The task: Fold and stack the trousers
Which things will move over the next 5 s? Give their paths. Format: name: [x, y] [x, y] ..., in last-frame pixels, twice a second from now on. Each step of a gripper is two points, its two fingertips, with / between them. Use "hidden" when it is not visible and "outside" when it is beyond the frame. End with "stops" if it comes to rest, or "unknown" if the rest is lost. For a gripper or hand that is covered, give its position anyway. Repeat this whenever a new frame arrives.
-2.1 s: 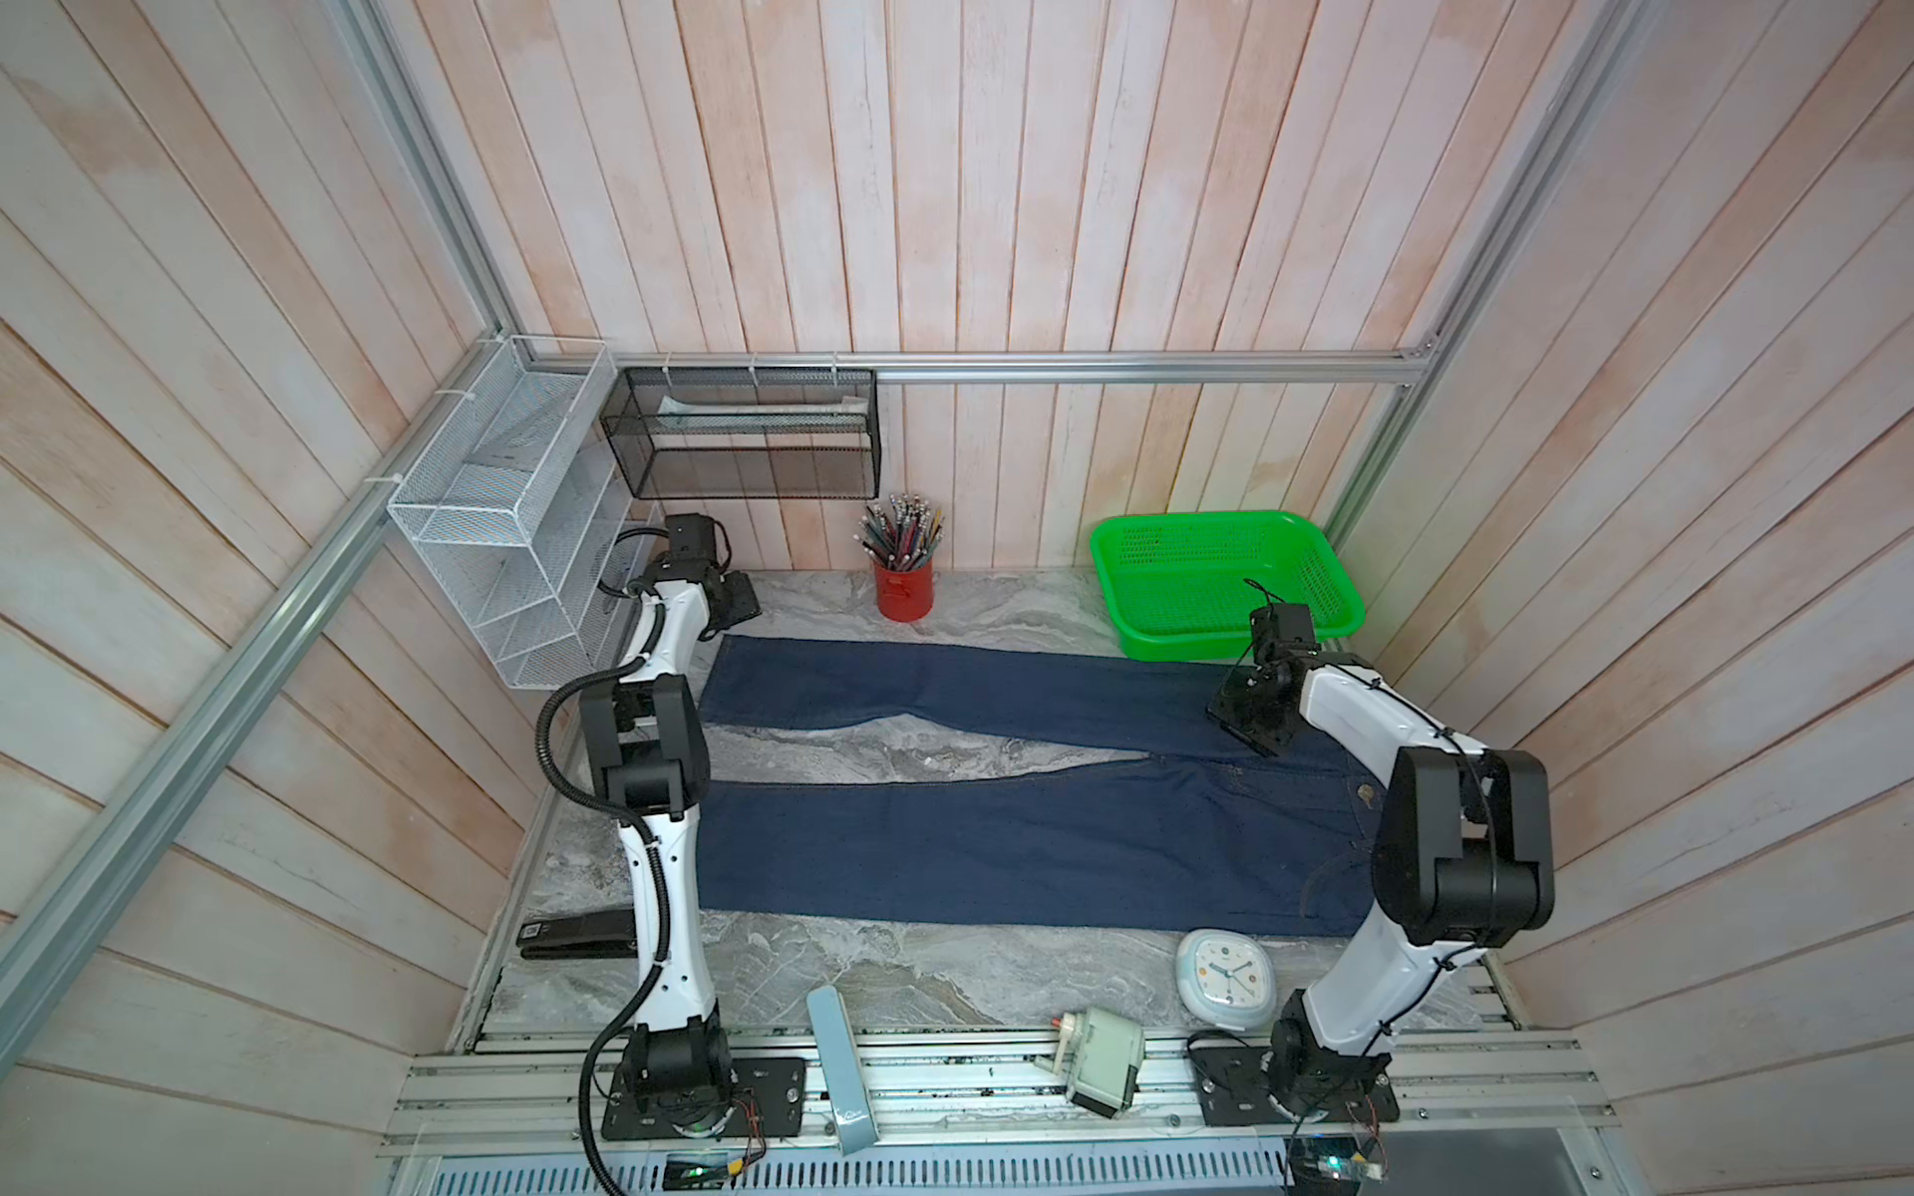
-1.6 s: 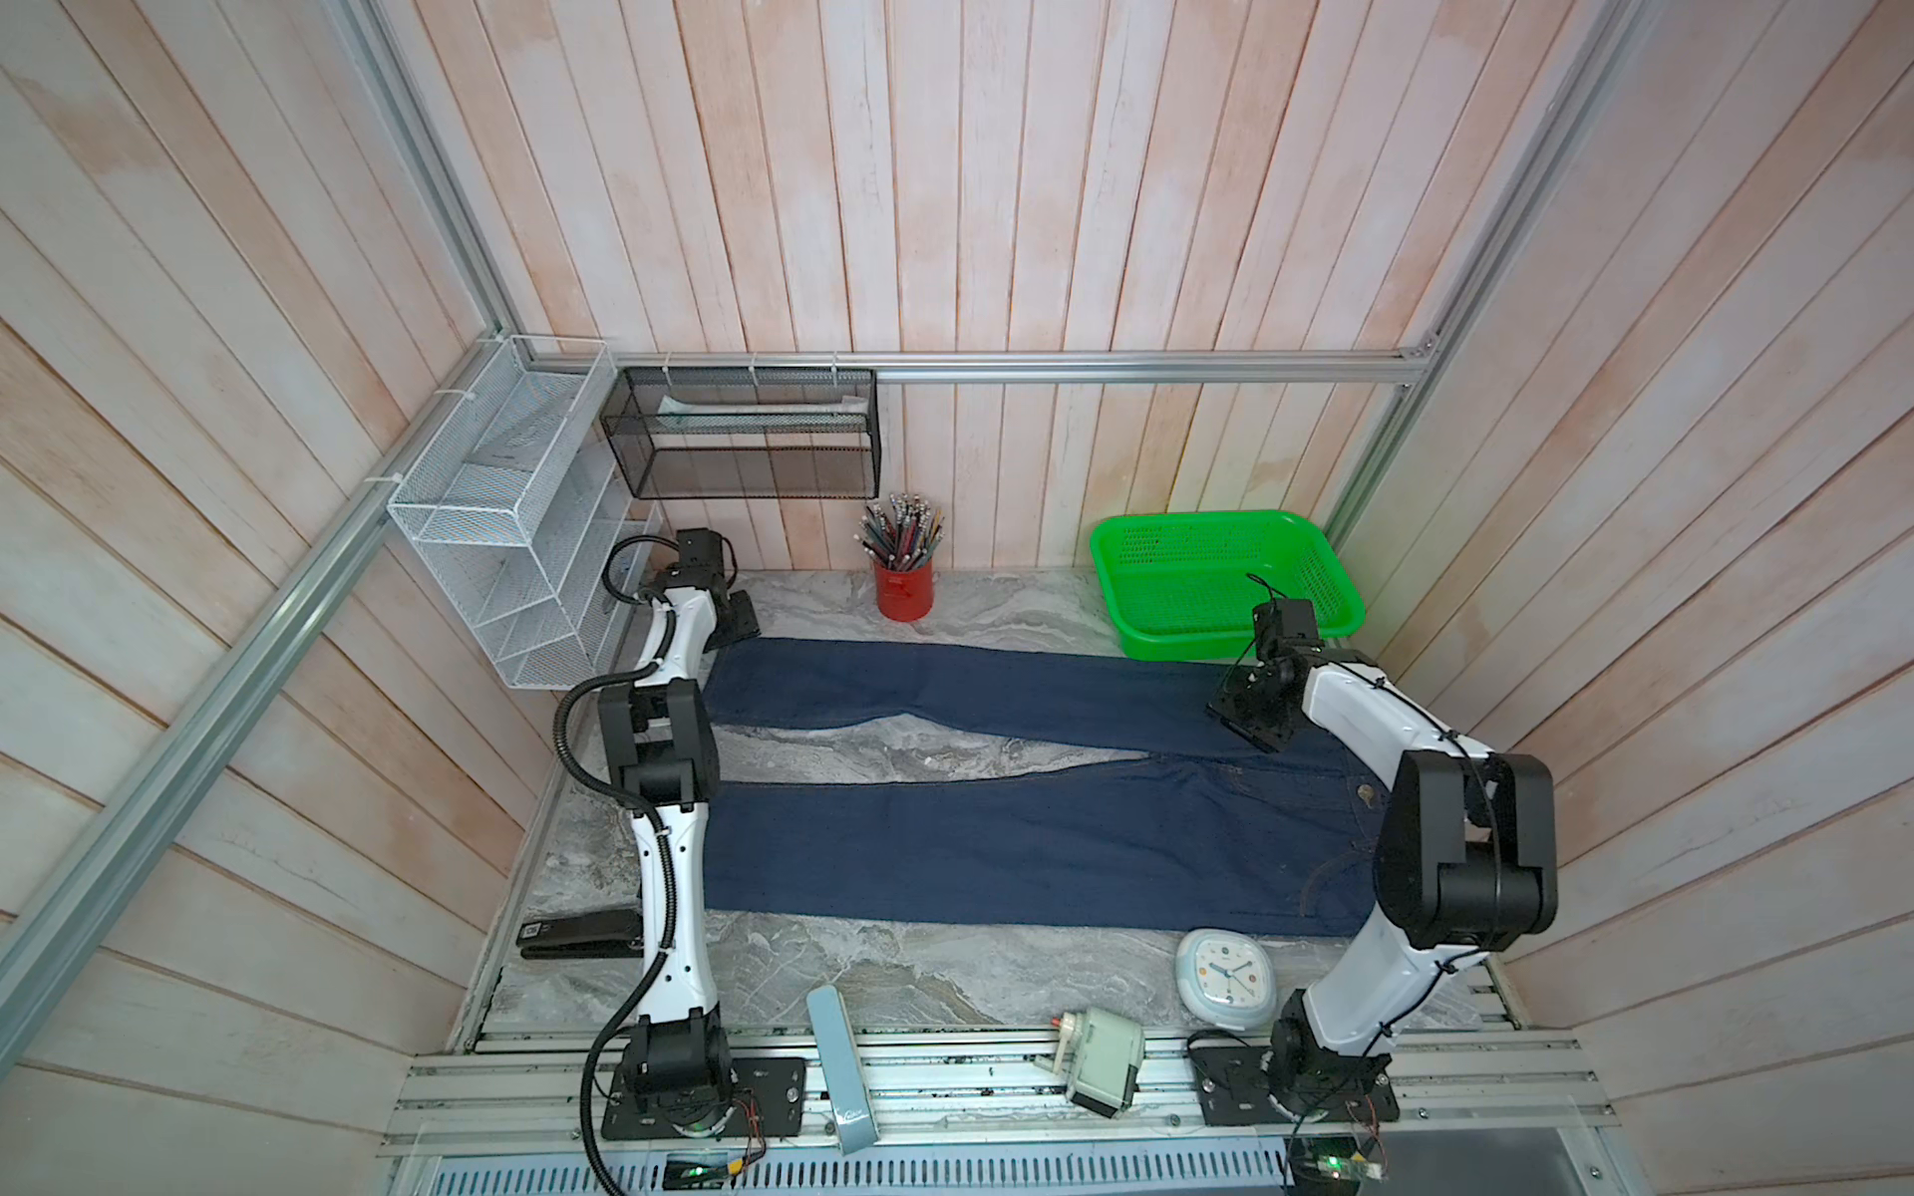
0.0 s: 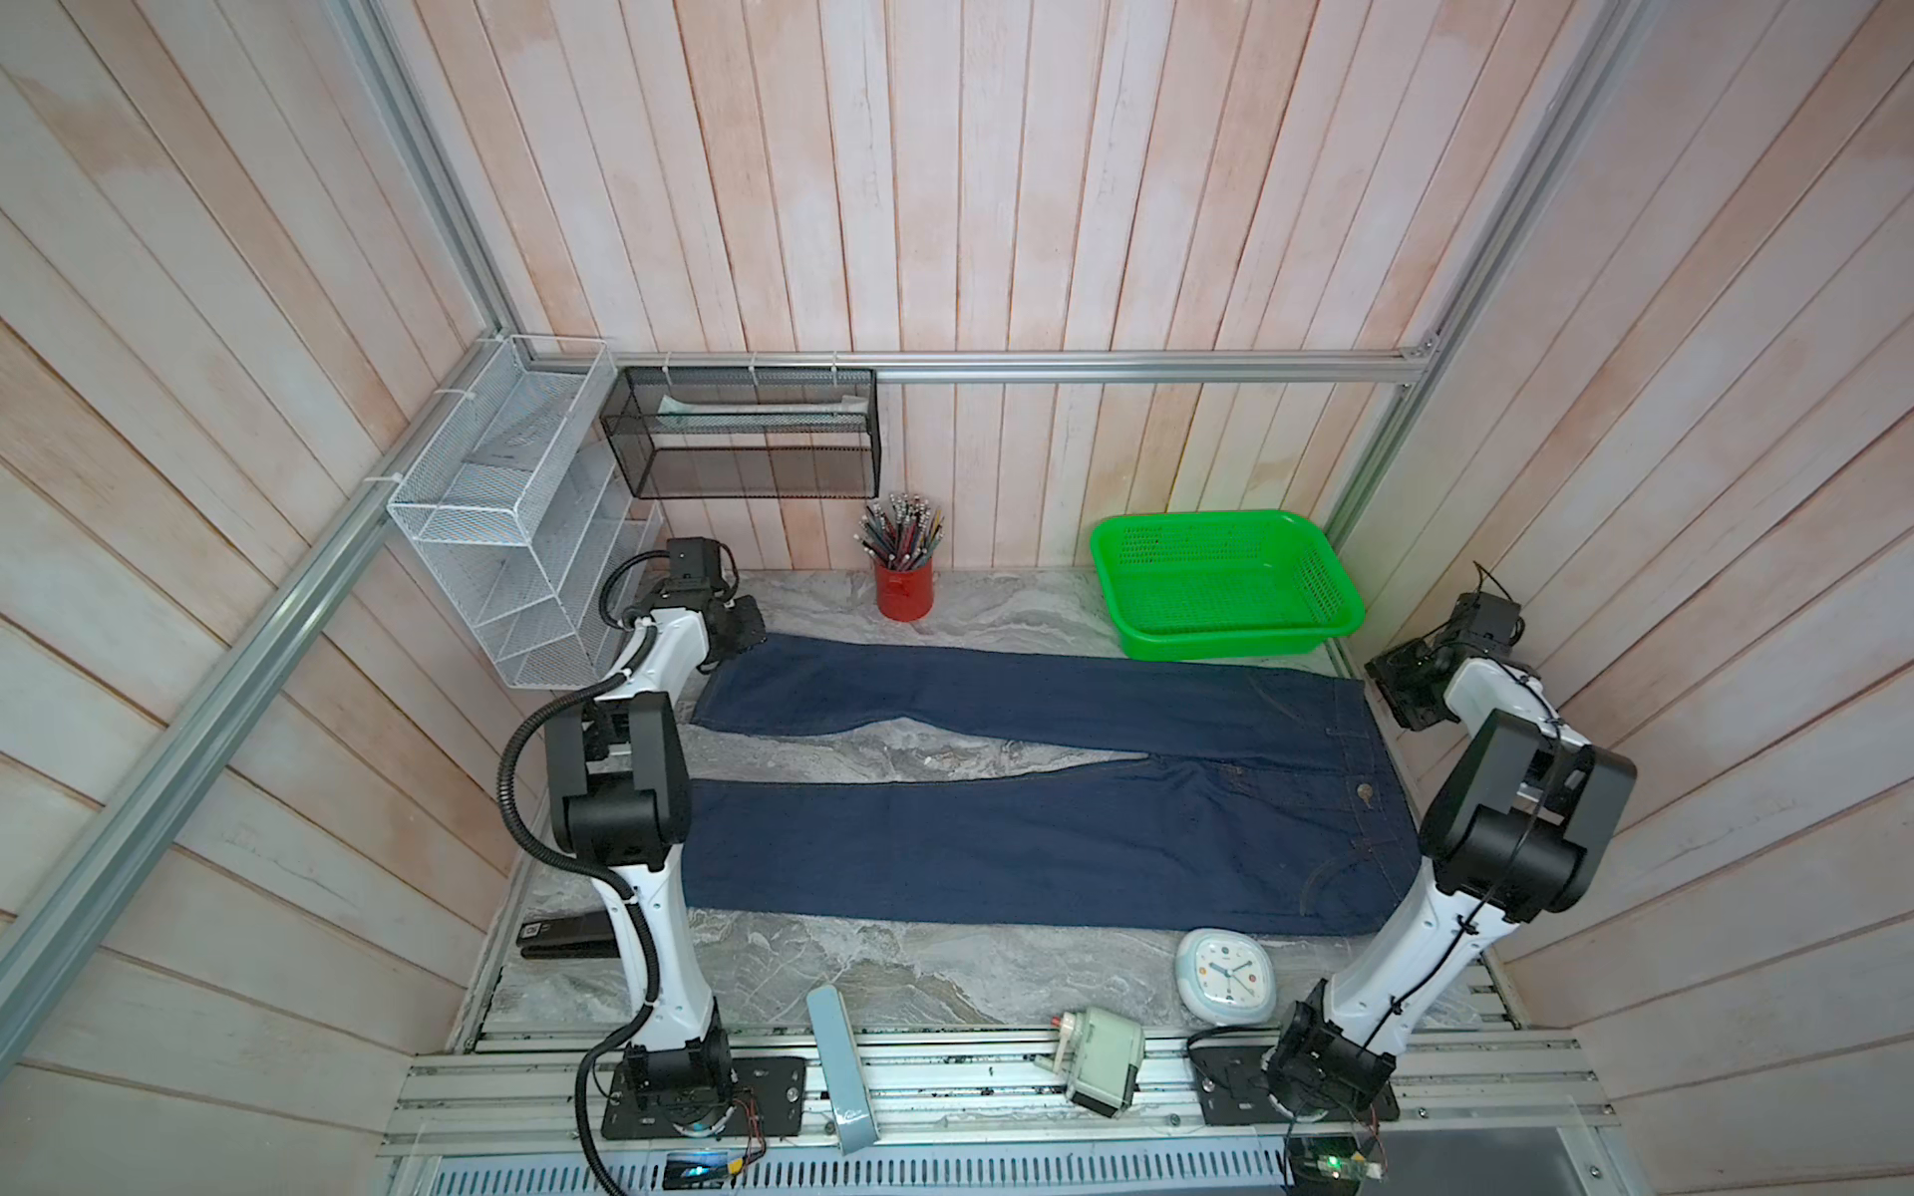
dark blue jeans: [1071, 792] [1071, 792] [1071, 792] [1071, 792] [1071, 792] [1072, 786] [1068, 771] [1068, 788] [1071, 807] [1071, 817] [1053, 840]
robot's left gripper: [745, 634]/[746, 633] [755, 623]/[756, 622] [757, 623]/[758, 623] [757, 622]/[758, 622] [757, 622]/[759, 622] [707, 599]/[708, 599] [695, 558]/[696, 558] [681, 635]/[683, 634] [642, 709]/[644, 708] [641, 664]/[643, 664] [637, 721]/[639, 720]
robot's right gripper: [1374, 671]/[1391, 700] [1354, 679]/[1372, 701] [1346, 680]/[1366, 699] [1344, 679]/[1358, 693] [1346, 681]/[1346, 683] [1398, 670]/[1398, 670] [1403, 637]/[1403, 637] [1454, 689]/[1454, 690] [1468, 774]/[1468, 774] [1437, 727]/[1437, 727] [1438, 774]/[1438, 774]

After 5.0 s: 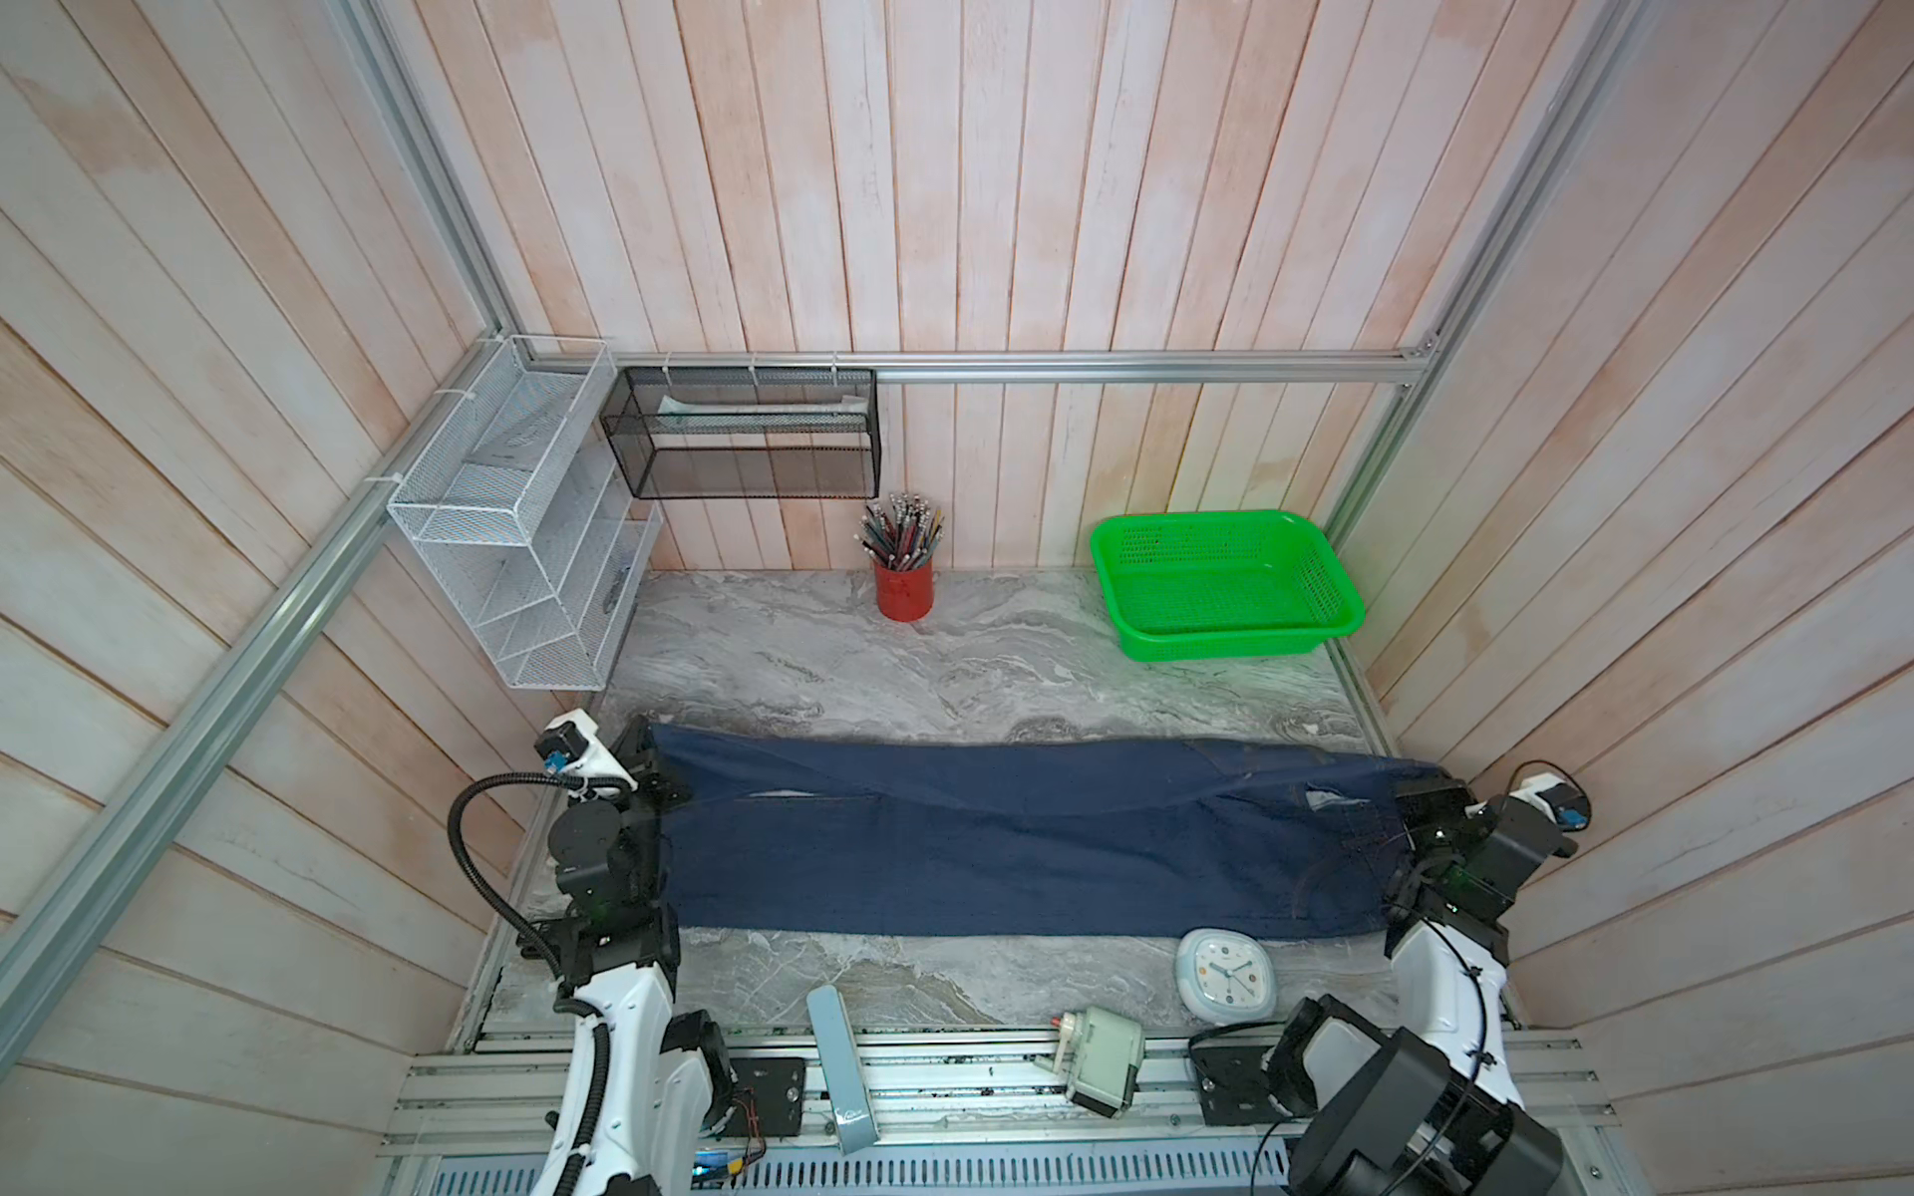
dark blue jeans: [1053, 840] [1047, 852] [1050, 855] [1053, 855] [1053, 855] [1051, 855] [1047, 855] [1043, 855] [1057, 842] [1095, 819] [1095, 819]
robot's left gripper: [637, 721]/[639, 720] [611, 770]/[612, 769] [612, 787]/[614, 786] [618, 801]/[619, 800] [613, 811]/[617, 808] [583, 820]/[617, 786] [570, 759]/[614, 721] [623, 732]/[666, 698] [636, 741]/[679, 707] [674, 763]/[713, 735] [716, 811]/[752, 790]
robot's right gripper: [1438, 774]/[1438, 774] [1457, 844]/[1457, 844] [1454, 863]/[1454, 863] [1457, 862]/[1459, 866] [1460, 863]/[1467, 876] [1457, 843]/[1474, 873] [1342, 772]/[1355, 793] [1114, 782]/[1128, 791] [1127, 774]/[1141, 782] [1178, 764]/[1192, 771] [1134, 765]/[1149, 770]

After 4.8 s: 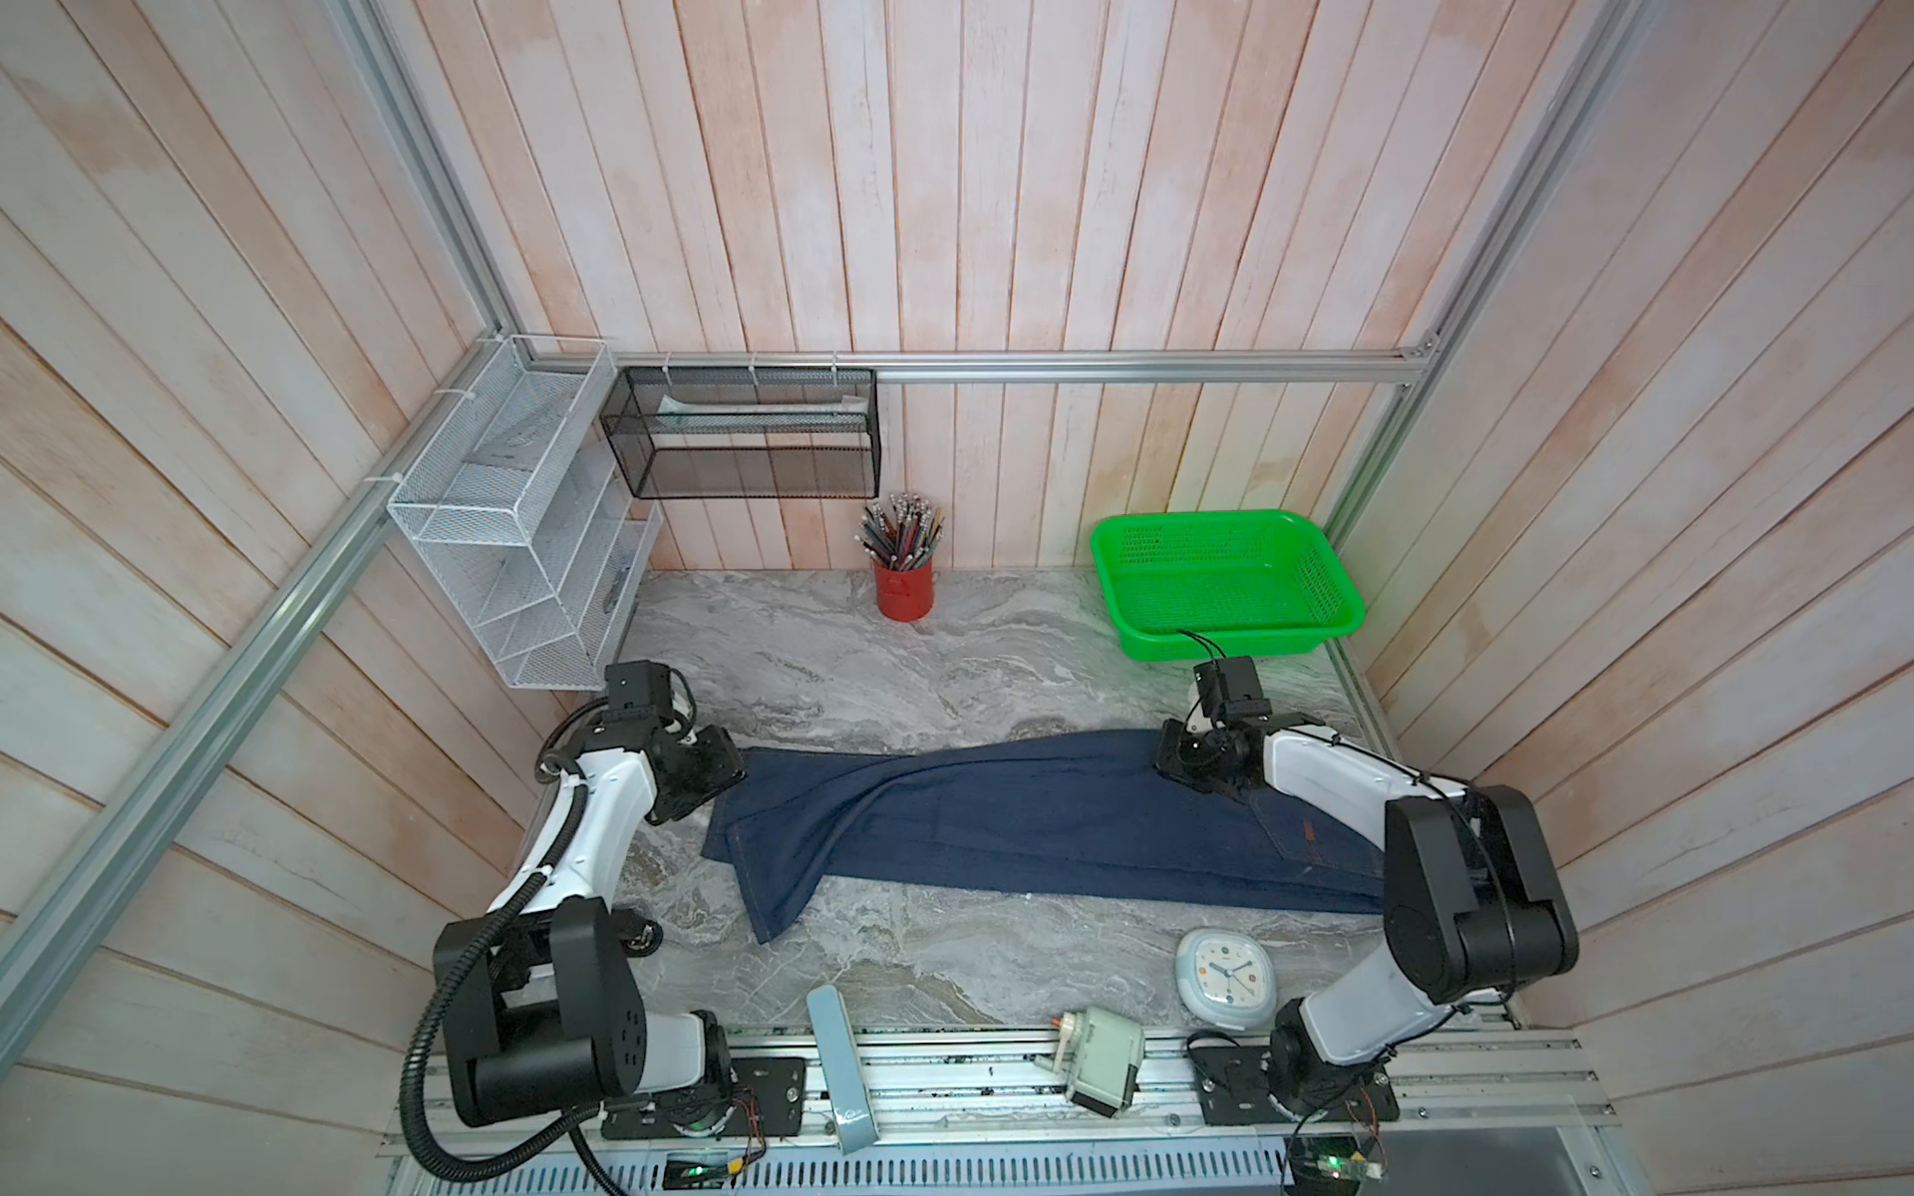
robot's left gripper: [710, 790]/[745, 768] [723, 828]/[759, 809] [741, 836]/[747, 832] [714, 751]/[716, 751] [727, 741]/[729, 740] [699, 755]/[739, 741] [693, 807]/[719, 789] [703, 820]/[718, 808] [698, 777]/[698, 776] [709, 811]/[710, 811] [703, 815]/[704, 814]
robot's right gripper: [1155, 762]/[1171, 768] [1127, 779]/[1141, 784] [1124, 783]/[1135, 787] [1122, 780]/[1133, 783] [1123, 779]/[1134, 782] [1094, 786]/[1110, 785] [1086, 783]/[1102, 781] [1086, 783]/[1102, 780] [1084, 787]/[1102, 783] [1025, 850]/[1041, 828] [1018, 882]/[1026, 861]

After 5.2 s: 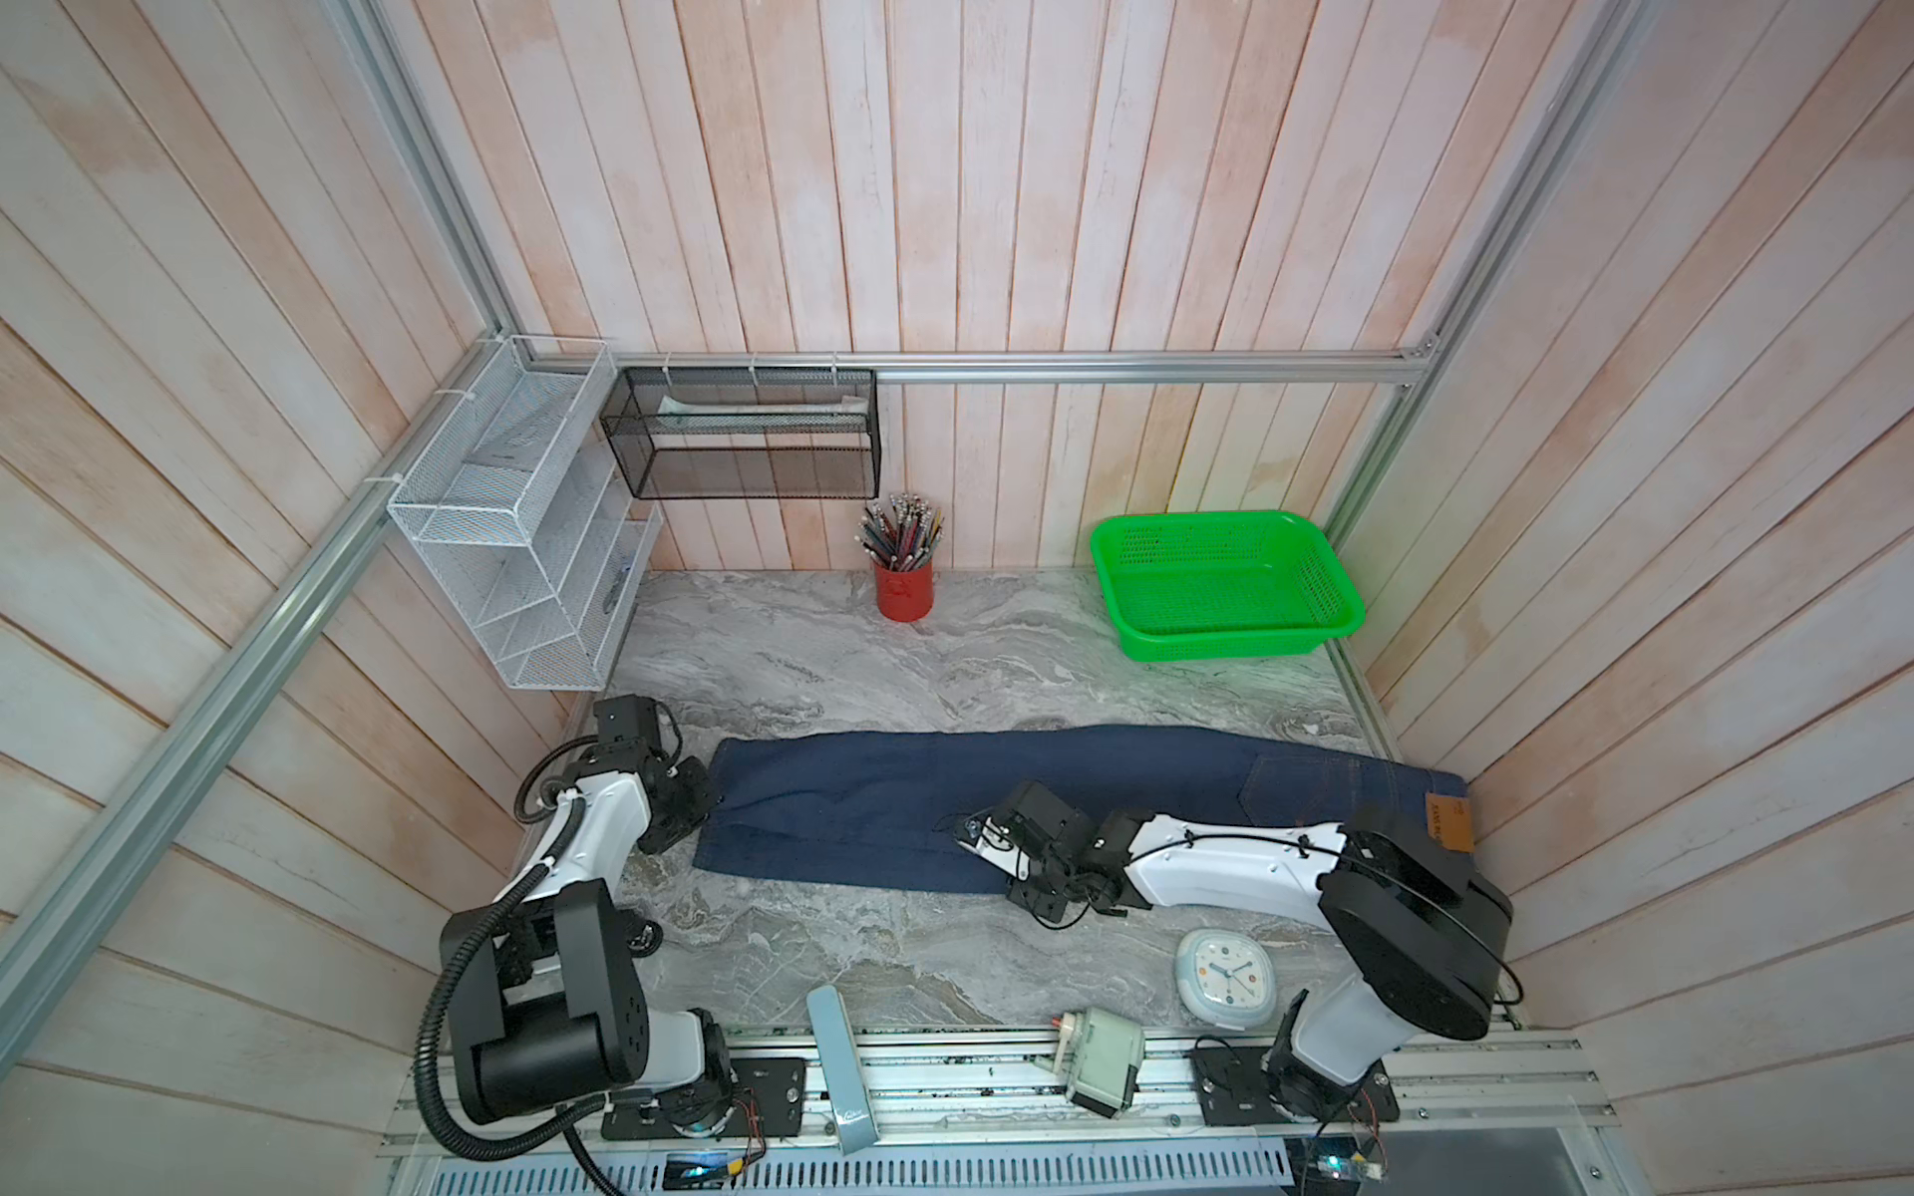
dark blue jeans: [1088, 813] [1088, 813] [1088, 813] [1088, 813] [1087, 820] [1086, 831] [1083, 843] [1079, 854] [1072, 864] stops
robot's left gripper: [702, 812]/[702, 812] [698, 808]/[699, 808] [695, 769]/[695, 769] [697, 758]/[698, 757] [696, 753]/[697, 753] [689, 767]/[690, 766] [679, 771]/[679, 771] [672, 814]/[672, 813] [654, 829]/[675, 808] [632, 805]/[670, 766] [744, 849]/[759, 834]
robot's right gripper: [1017, 878]/[1024, 859] [1013, 891]/[1022, 862] [995, 873]/[1003, 845] [1004, 844]/[1012, 822] [1014, 834]/[1014, 832] [1017, 847]/[1017, 847] [1016, 867]/[1016, 867] [1014, 903]/[1014, 903] [1007, 921]/[1007, 916] [1006, 943]/[1008, 905] [1034, 827]/[1045, 817]

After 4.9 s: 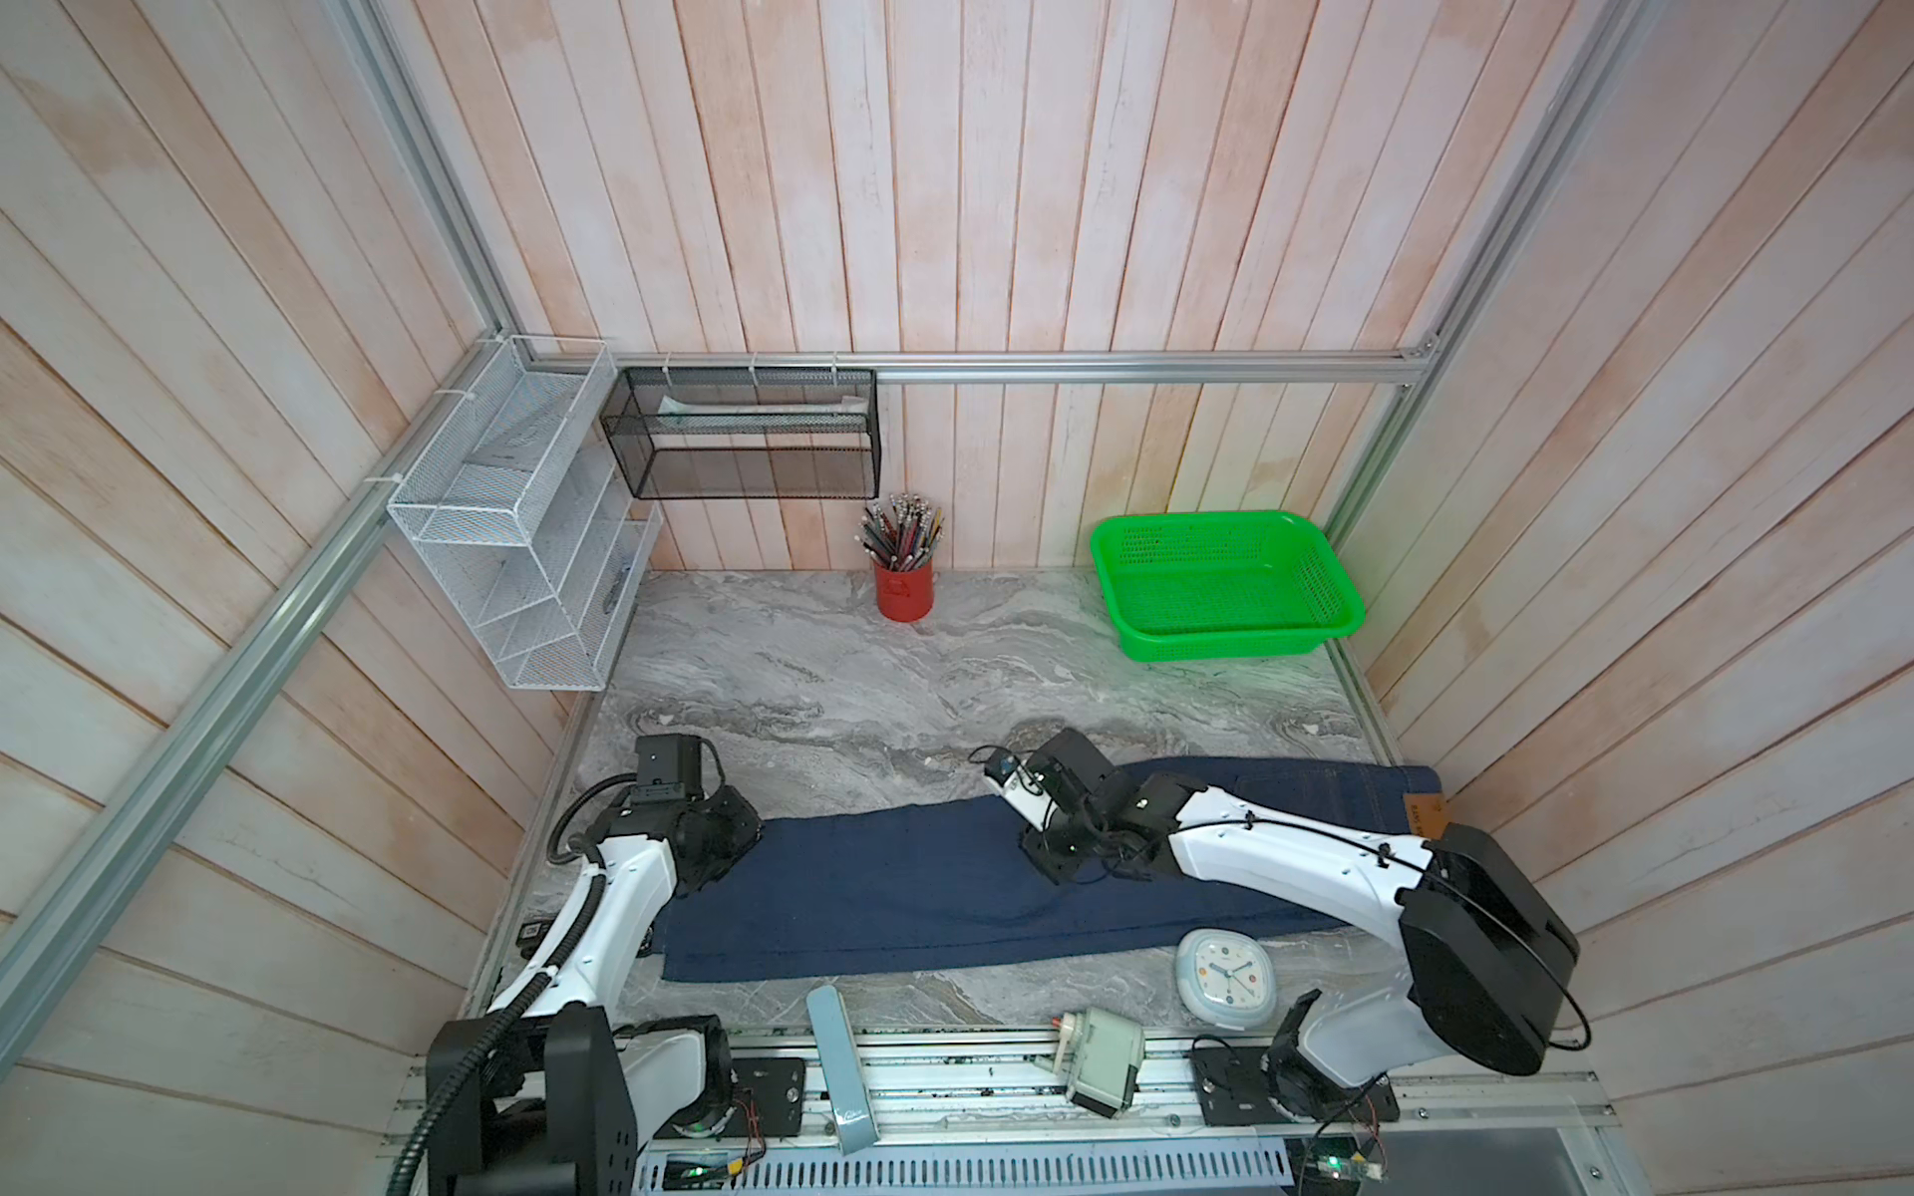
dark blue jeans: [1068, 870] [1053, 842] [1038, 814] [1023, 786] [1023, 786] [1023, 786] [1023, 786] [1026, 786] [1032, 785] [1051, 780] [1087, 777]
robot's left gripper: [741, 845]/[757, 829] [729, 856]/[743, 844] [717, 797]/[724, 792] [695, 756]/[711, 744] [619, 751]/[662, 717] [629, 810]/[669, 776] [646, 819]/[683, 790] [671, 811]/[692, 796] [704, 778]/[707, 776] [723, 725]/[726, 724] [857, 706]/[861, 706]
robot's right gripper: [1023, 840]/[1033, 827] [1113, 827]/[1125, 826] [1115, 810]/[1126, 812] [1083, 763]/[1094, 766] [1127, 763]/[1138, 766] [1145, 779]/[1149, 780] [1072, 791]/[1075, 791] [994, 802]/[997, 803] [994, 802]/[997, 802] [985, 796]/[988, 796] [1005, 768]/[1008, 769]

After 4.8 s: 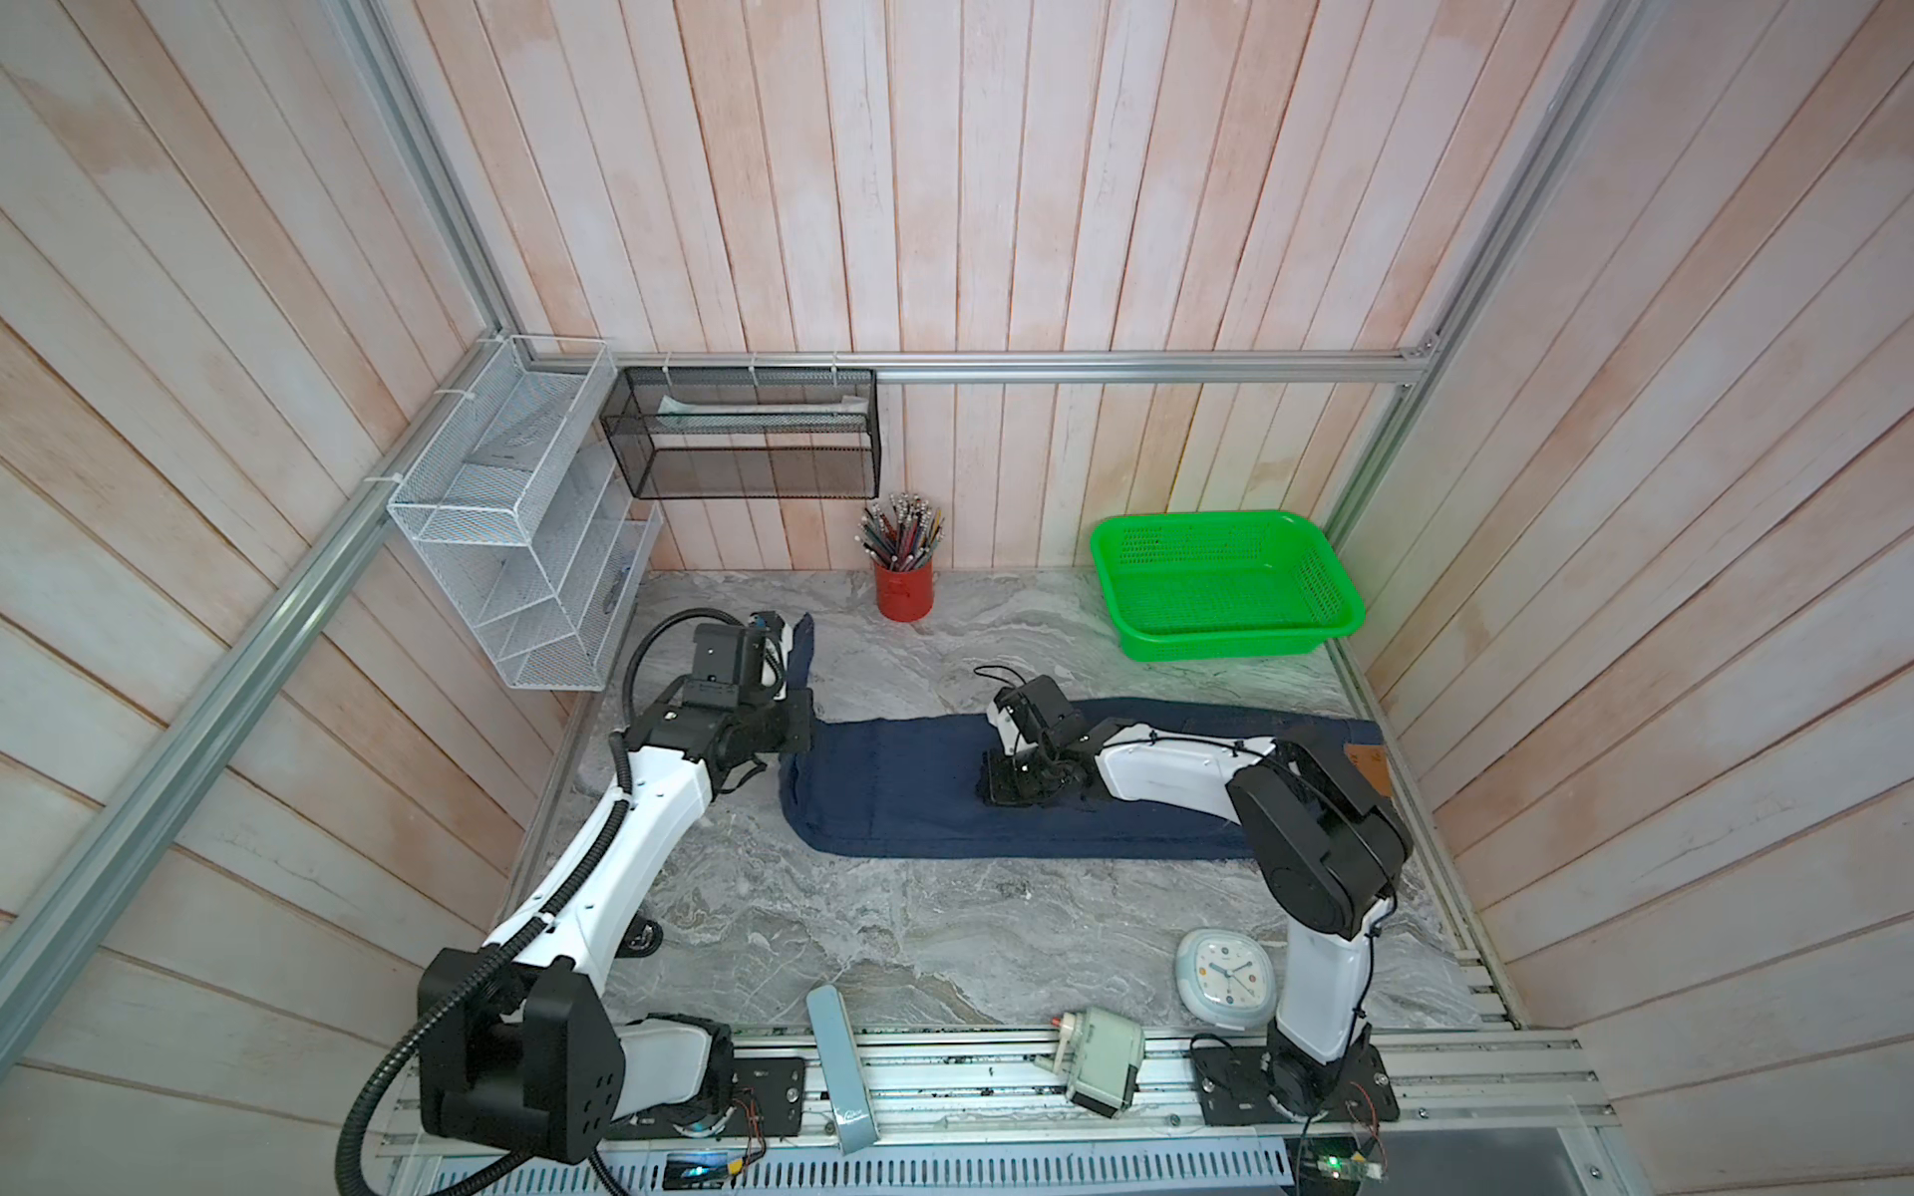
dark blue jeans: [1074, 777] [1106, 777] [1133, 779] [1148, 780] stops
robot's left gripper: [800, 714]/[803, 714] [956, 701]/[959, 702] [1085, 713]/[1088, 713] [1124, 761]/[1128, 762] [1130, 739]/[1189, 756] [979, 737]/[1040, 739] [956, 740]/[1016, 738] [929, 762]/[987, 755] [907, 777]/[961, 765] stops
robot's right gripper: [977, 790]/[979, 790] [1114, 739]/[1117, 740] [1210, 732]/[1213, 734] [1225, 723]/[1229, 726] [1220, 718]/[1231, 727] [1094, 743]/[1106, 746] [1134, 773]/[1147, 778] [1161, 736]/[1187, 745] [1128, 716]/[1165, 727] [1153, 714]/[1153, 714] [1154, 708]/[1195, 719]

